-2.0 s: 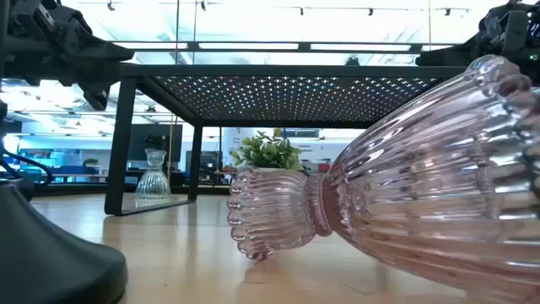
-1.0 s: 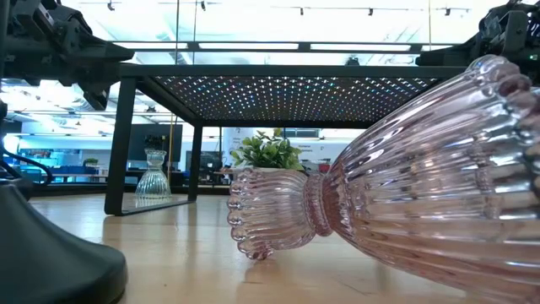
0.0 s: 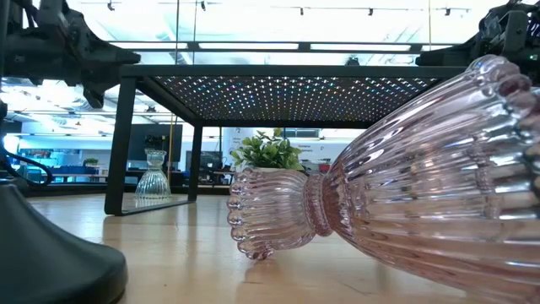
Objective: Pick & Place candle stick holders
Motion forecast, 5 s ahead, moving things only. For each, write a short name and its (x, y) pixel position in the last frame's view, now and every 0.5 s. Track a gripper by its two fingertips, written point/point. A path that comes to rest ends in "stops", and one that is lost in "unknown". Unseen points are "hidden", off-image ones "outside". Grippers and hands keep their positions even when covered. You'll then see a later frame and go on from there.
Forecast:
robot's left gripper: (144, 71)/(142, 62) (145, 78)/(145, 70) (140, 98)/(144, 94) (136, 132)/(148, 131) (133, 159)/(147, 159) (139, 162)/(153, 162) (144, 163)/(159, 164) (147, 168)/(162, 168) (155, 169)/(169, 169) (163, 173)/(170, 174) (163, 174)/(170, 174)

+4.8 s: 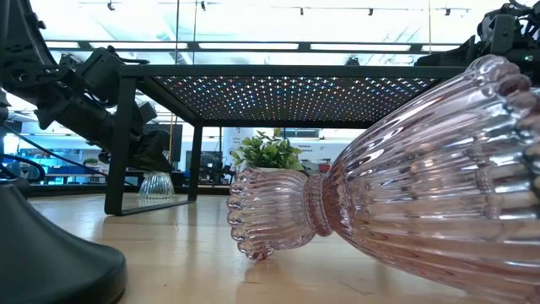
clear ribbed glass candle holder: (157, 174) (158, 169) (160, 148) (184, 83) (207, 42) (218, 38) (224, 52) (225, 65) (226, 78) (222, 81) (218, 81)
robot's left gripper: (163, 174)/(169, 175) (166, 169)/(171, 169) (169, 148)/(175, 147) (196, 73)/(200, 71) (215, 18)/(215, 9) (232, 37)/(233, 29) (240, 55)/(241, 49) (238, 74)/(240, 70) (241, 85)/(243, 80) (236, 90)/(239, 84) (230, 93)/(233, 85)

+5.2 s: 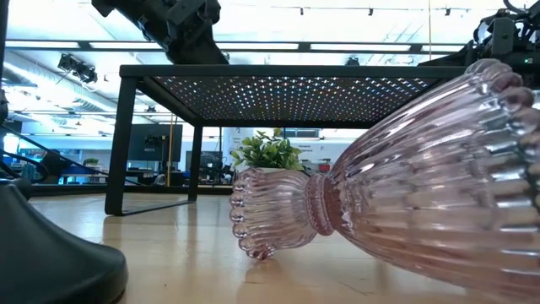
robot's left gripper: (231, 85)/(234, 76) (246, 64)/(249, 53) (228, 14)/(231, 0) outside outside (197, 7)/outside (196, 9)/outside (196, 10)/outside stops
robot's right gripper: (413, 70)/(412, 73) (413, 70)/(412, 73) (411, 89)/(411, 93) (415, 126)/(423, 133) (411, 129)/(423, 131) (406, 152)/(417, 153) (407, 172)/(417, 172) (401, 176)/(412, 177) (401, 196)/(412, 197) (401, 199)/(409, 198) (403, 199)/(408, 198)

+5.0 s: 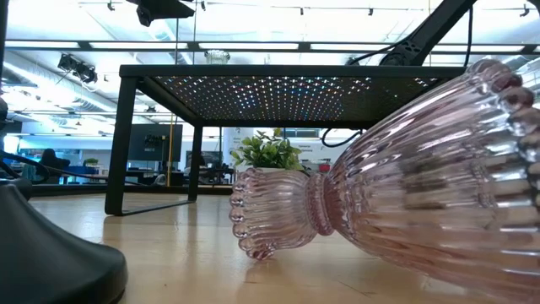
pink ribbed glass candle holder: hidden hidden hidden hidden hidden hidden (331, 14) (322, 8) (307, 27) (293, 45) (290, 63)
robot's right gripper: (403, 199)/(408, 198) (407, 198)/(410, 197) (400, 165)/(404, 165) (383, 121)/(387, 123) (351, 80)/(355, 84) (330, 38)/(331, 44) outside outside (301, 6)/(301, 14) (282, 35)/(283, 41) (278, 50)/(280, 56)

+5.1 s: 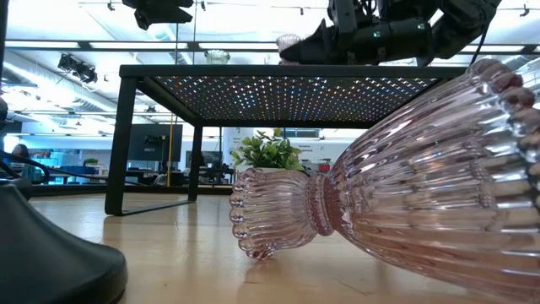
pink ribbed glass candle holder: (289, 67) (292, 74) (298, 70) (302, 69) (297, 77) stops
robot's right gripper: (279, 56)/(280, 62) (282, 64)/(284, 69) (292, 57)/(293, 63) (292, 54)/(293, 60) (285, 64)/(287, 69) (285, 64)/(287, 70) (285, 67)/(287, 74) (285, 66)/(287, 74) (284, 62)/(288, 75) (284, 56)/(288, 71) (289, 31)/(293, 48)

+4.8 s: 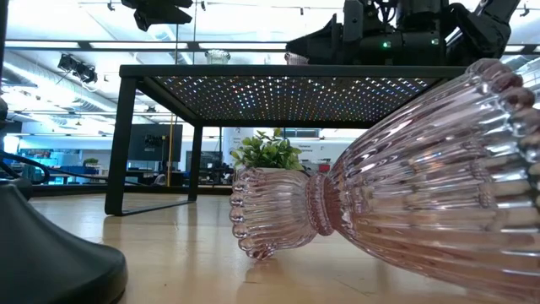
robot's left gripper: (192, 21)/(192, 7) (192, 21)/(192, 7) (192, 21)/(192, 7) (192, 21)/(192, 7) (188, 28)/(189, 13) (188, 28)/(189, 13) (189, 27)/(189, 12) (187, 30)/(188, 14) (186, 31)/(187, 16) stops
robot's right gripper: (284, 46)/(289, 62) (298, 3)/(300, 24) outside outside outside outside outside outside outside outside/(333, 6) (318, 13)/(338, 121)

